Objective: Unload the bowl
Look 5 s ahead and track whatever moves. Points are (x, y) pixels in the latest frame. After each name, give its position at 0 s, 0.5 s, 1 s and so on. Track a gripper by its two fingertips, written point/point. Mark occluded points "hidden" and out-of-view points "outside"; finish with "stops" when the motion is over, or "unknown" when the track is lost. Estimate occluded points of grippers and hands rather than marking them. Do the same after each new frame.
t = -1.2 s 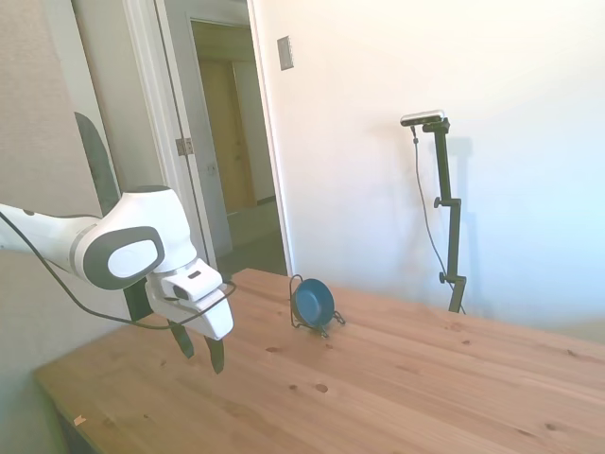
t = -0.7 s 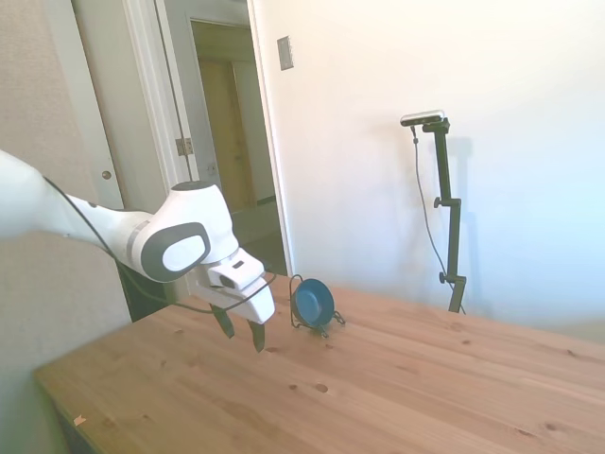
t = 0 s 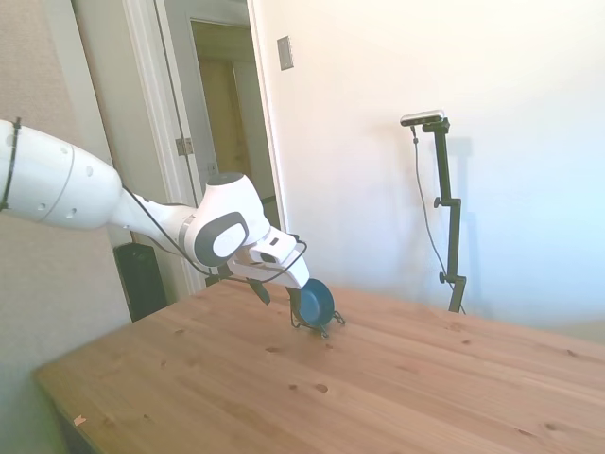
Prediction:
blue bowl: (313, 304) (313, 304) (313, 304) (313, 304) (313, 304) (313, 304) (313, 304) (315, 300) (315, 284) (298, 303) (287, 343)
gripper: (298, 308)/(271, 301) (309, 299)/(279, 297) (308, 302)/(277, 300) (308, 305)/(276, 302) (306, 303)/(275, 301) (301, 303)/(279, 301) (297, 304)/(287, 303) (294, 300)/(293, 300) (292, 282)/(292, 282) (271, 305)/(271, 305) (252, 359)/(252, 359)

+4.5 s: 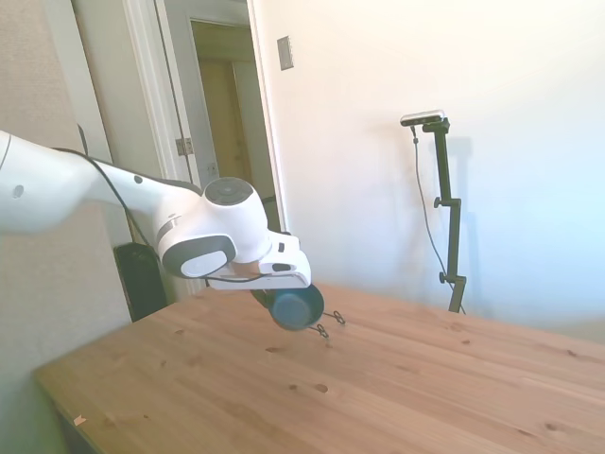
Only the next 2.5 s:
blue bowl: (296, 305) (286, 347) (280, 375) (280, 380) stops
gripper: (269, 311)/(269, 311) (252, 363)/(252, 363) (259, 380)/(259, 380) (261, 380)/(259, 380) (272, 374)/(258, 374) (269, 353)/(243, 350)

